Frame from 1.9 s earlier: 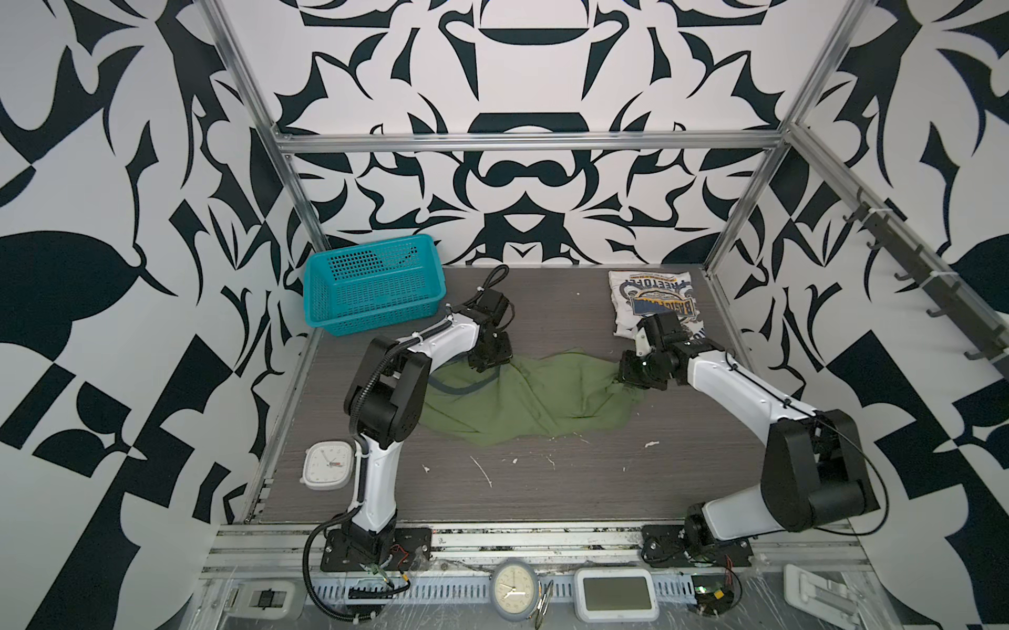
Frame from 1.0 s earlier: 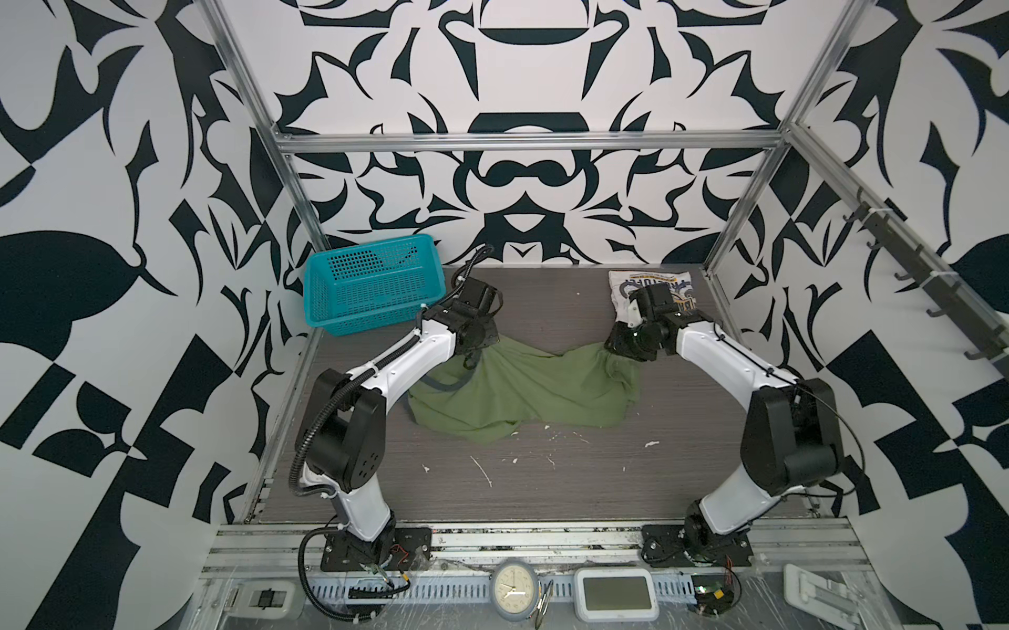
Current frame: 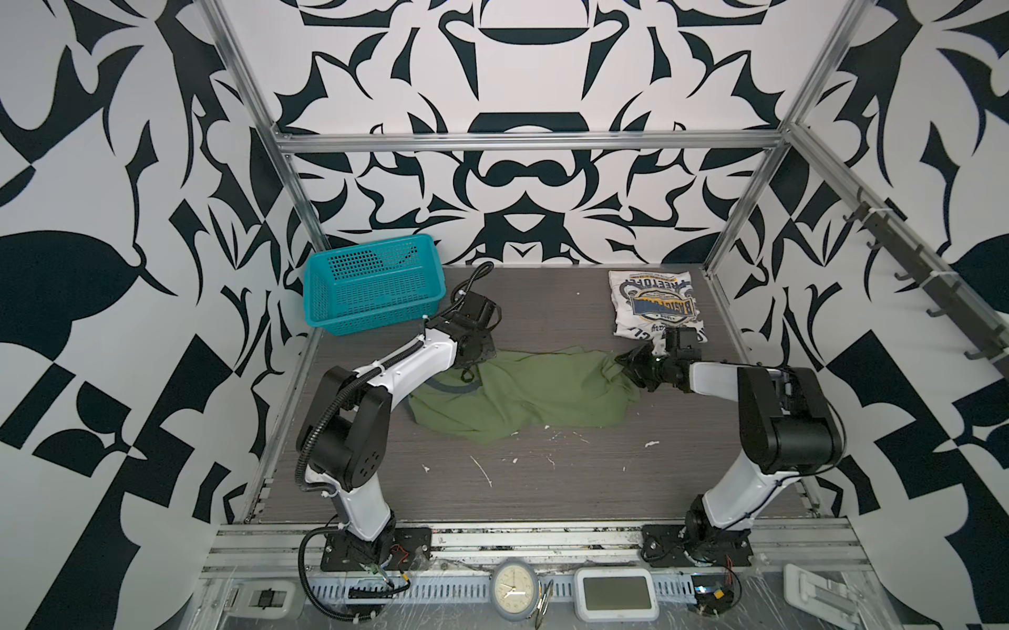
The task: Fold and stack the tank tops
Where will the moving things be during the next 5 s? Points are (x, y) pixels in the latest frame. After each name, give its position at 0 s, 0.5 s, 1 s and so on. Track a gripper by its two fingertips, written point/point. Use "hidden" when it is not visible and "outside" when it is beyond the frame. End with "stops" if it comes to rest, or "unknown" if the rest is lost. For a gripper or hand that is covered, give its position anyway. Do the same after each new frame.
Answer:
green tank top with dark trim: (519, 392) (520, 392) (523, 368) (532, 330) (552, 373) (548, 431) (536, 438) (540, 435) (555, 425) (572, 417) (572, 417)
robot's left gripper: (476, 353)/(478, 352) (476, 353)/(478, 352) (469, 333)/(471, 332) (406, 266)/(409, 266) (405, 276)/(407, 276) (476, 323)/(494, 322) (464, 339)/(495, 334) (468, 393)/(496, 386) (496, 381)/(522, 371) (452, 344)/(478, 334) (444, 345)/(459, 342)
robot's right gripper: (616, 359)/(622, 369) (617, 353)/(618, 356) (636, 324)/(636, 325) (703, 249)/(703, 249) (738, 251)/(738, 251) (640, 313)/(656, 324) (612, 333)/(645, 346) (584, 397)/(618, 409) (617, 349)/(646, 370) (637, 360)/(671, 380) (624, 375)/(658, 394)

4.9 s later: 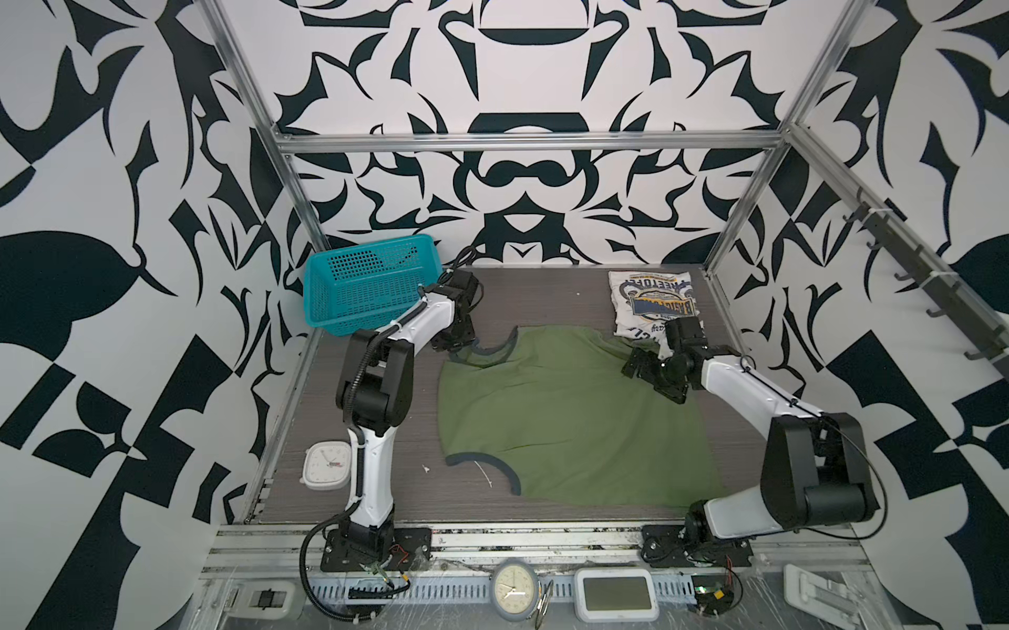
green tank top with dark trim: (572, 417) (572, 417) (564, 419) (548, 417) stops
robot's left gripper: (444, 346)/(460, 342) (447, 354)/(457, 353) (414, 343)/(415, 342) (422, 360)/(448, 354) (386, 372)/(408, 359) (402, 363)/(412, 358) (460, 364)/(461, 364) (485, 363)/(506, 358) (435, 358)/(451, 350) (461, 364)/(474, 359) (466, 361)/(468, 360)

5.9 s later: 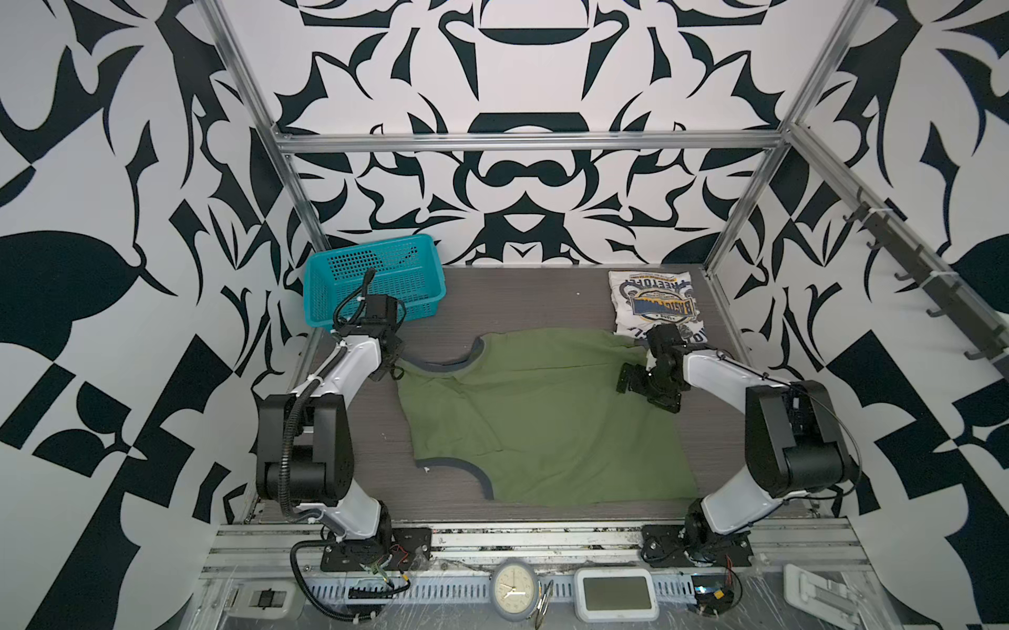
robot's left gripper: (380, 361)/(382, 359) (364, 390)/(370, 381) (376, 356)/(398, 335) (462, 349)/(475, 344) (474, 351)/(481, 348) (464, 344)/(465, 344) (470, 349)/(476, 351) (459, 349)/(474, 351) (446, 357)/(462, 358) (444, 355)/(456, 355) (436, 346)/(441, 345)

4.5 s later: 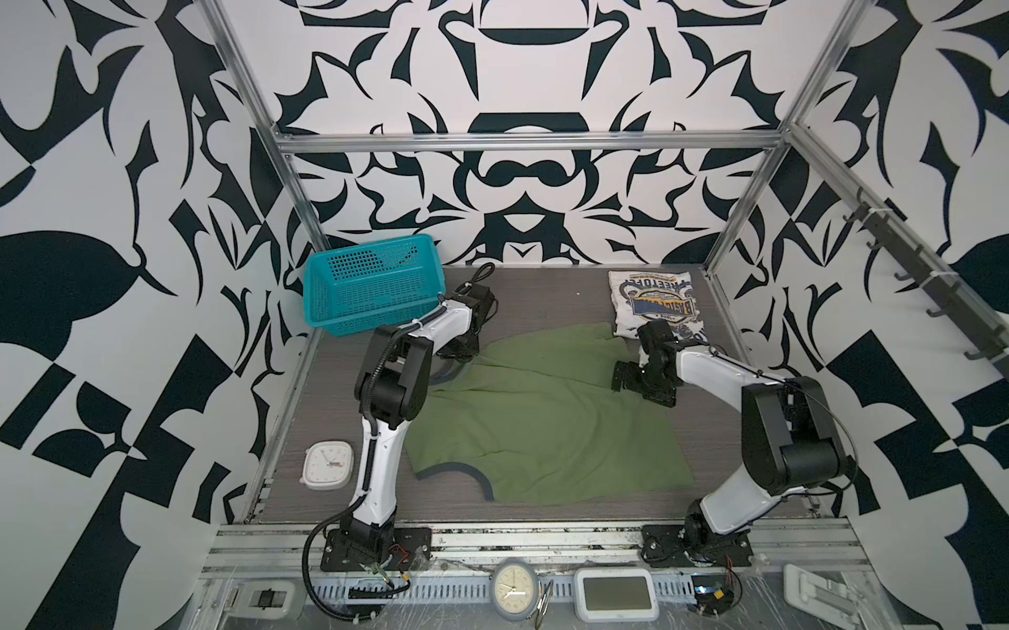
green tank top with dark trim: (545, 416) (533, 409) (531, 409) (530, 409) (532, 409) (533, 408) (537, 404) (540, 399) (541, 397) (542, 397) (550, 396)
robot's left gripper: (444, 355)/(456, 355) (436, 346)/(441, 345) (442, 343)/(443, 343) (484, 360)/(484, 360) (434, 347)/(439, 346) (426, 348)/(450, 344) (456, 382)/(472, 379) (452, 351)/(476, 347) (395, 432)/(425, 417) (423, 446)/(433, 440) (463, 371)/(464, 371)
robot's right gripper: (613, 387)/(650, 399) (613, 387)/(650, 399) (613, 392)/(650, 402) (553, 370)/(582, 371) (571, 369)/(601, 371) (599, 384)/(629, 390) (608, 379)/(636, 389) (621, 377)/(648, 391) (613, 388)/(642, 398) stops

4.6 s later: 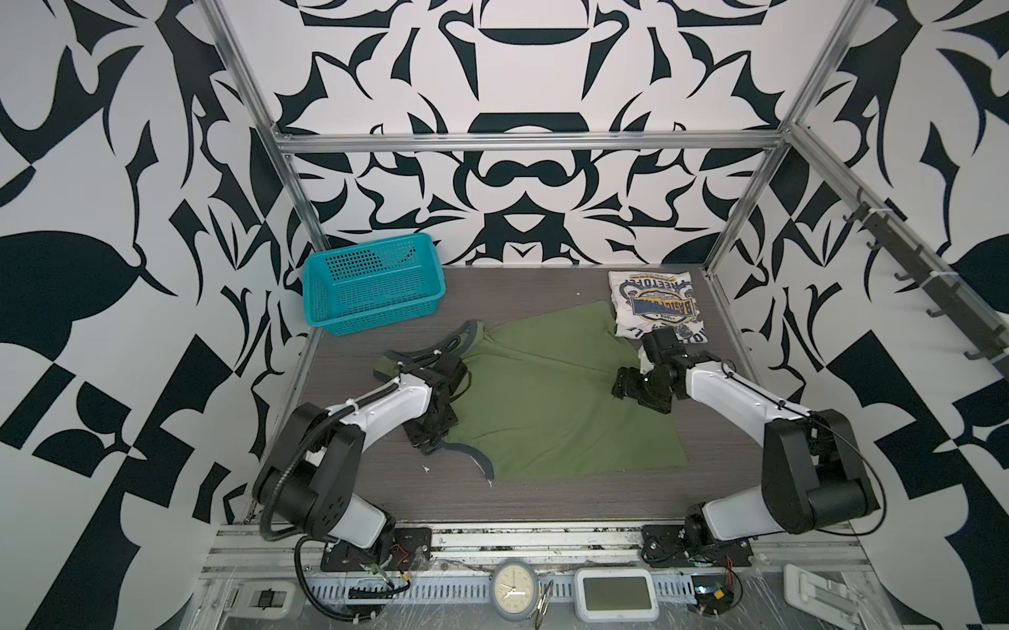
green tank top with dark trim: (542, 397) (552, 395) (563, 394) (568, 393) (556, 395) (543, 397) stops
robot's left gripper: (430, 438)/(434, 436) (471, 360)/(473, 360) (451, 360)/(481, 357) (461, 385)/(479, 385) (436, 379)/(439, 379) (375, 428)/(400, 412) (397, 437)/(416, 425) (407, 441)/(424, 431) (396, 459)/(410, 449) (389, 455)/(402, 443) (396, 455)/(411, 444)

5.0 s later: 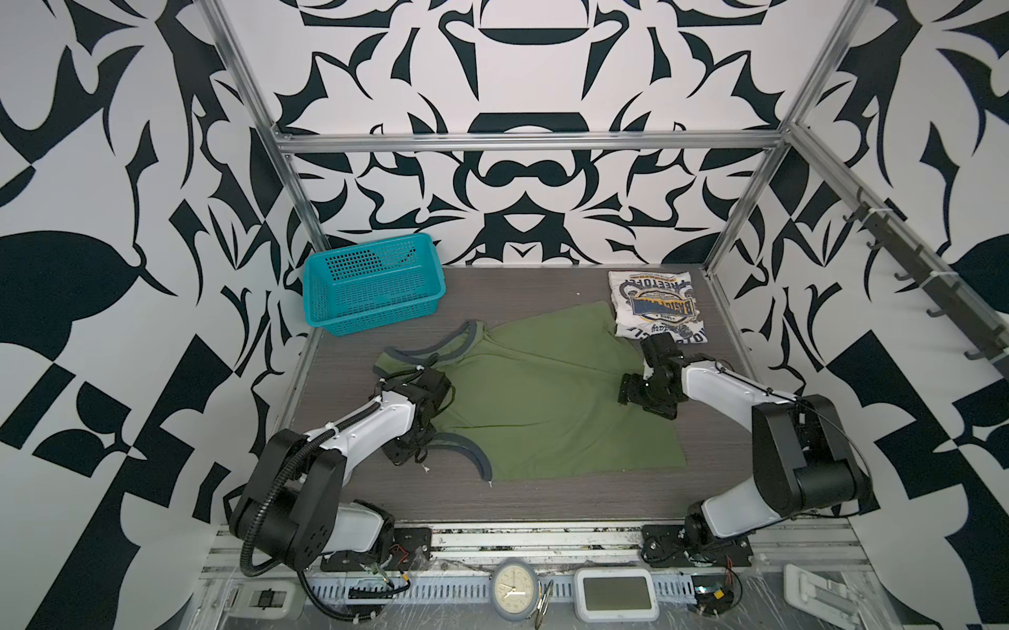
green tank top with dark trim: (539, 397) (533, 397) (526, 397) (522, 397) (520, 397) (517, 395) (537, 402) (555, 413) stops
robot's left gripper: (396, 455)/(411, 444) (378, 460)/(390, 445) (377, 456)/(387, 442) (366, 466)/(378, 447) (362, 473)/(380, 442) (367, 466)/(385, 438) (356, 468)/(372, 436) (379, 438)/(400, 414) (393, 447)/(408, 429) (387, 445)/(388, 443) (372, 479)/(388, 454)
robot's right gripper: (620, 399)/(652, 410) (623, 401)/(654, 412) (613, 395)/(641, 406) (625, 384)/(647, 401) (599, 393)/(625, 403) (578, 386)/(603, 395) (609, 397)/(635, 411) (634, 409)/(662, 427) (632, 408)/(660, 426) (631, 409)/(659, 426) (631, 401)/(660, 417)

